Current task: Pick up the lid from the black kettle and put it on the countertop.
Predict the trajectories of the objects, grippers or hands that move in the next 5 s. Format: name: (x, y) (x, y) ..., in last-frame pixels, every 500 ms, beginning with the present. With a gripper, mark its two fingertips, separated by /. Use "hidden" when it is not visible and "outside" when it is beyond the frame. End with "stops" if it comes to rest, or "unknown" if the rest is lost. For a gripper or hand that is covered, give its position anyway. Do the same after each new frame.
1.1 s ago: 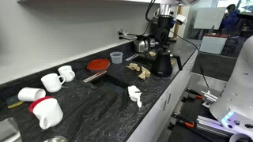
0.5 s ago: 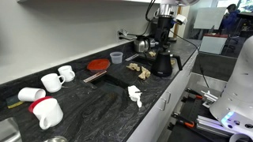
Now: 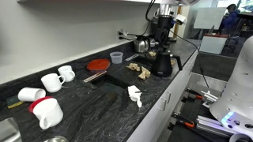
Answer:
black kettle lid: (164, 50) (164, 50) (164, 50) (164, 50) (164, 50) (164, 50) (164, 50) (164, 50) (164, 50) (164, 48) (164, 44)
gripper: (160, 47)/(157, 49) (160, 45)/(156, 46) (162, 39)/(160, 43) (168, 39)/(164, 42) (170, 43)/(164, 46) (167, 45)/(161, 48) (166, 47)/(160, 50) (166, 47)/(159, 49) (164, 48)/(161, 49) (164, 47)/(161, 48) (163, 42)/(160, 43)

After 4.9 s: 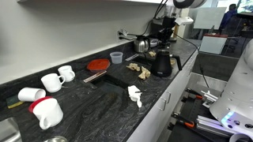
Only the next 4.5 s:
black kettle lid: (164, 46) (166, 42) (169, 43) (172, 50) (173, 58) (172, 61) (172, 63) stops
gripper: (163, 44)/(160, 45) (166, 38)/(162, 39) (171, 40)/(167, 40) (173, 48)/(169, 49) (173, 54)/(169, 54) (173, 57)/(169, 57) (173, 58)/(169, 59) (173, 58)/(167, 59) (173, 55)/(163, 57) (172, 54)/(163, 55)

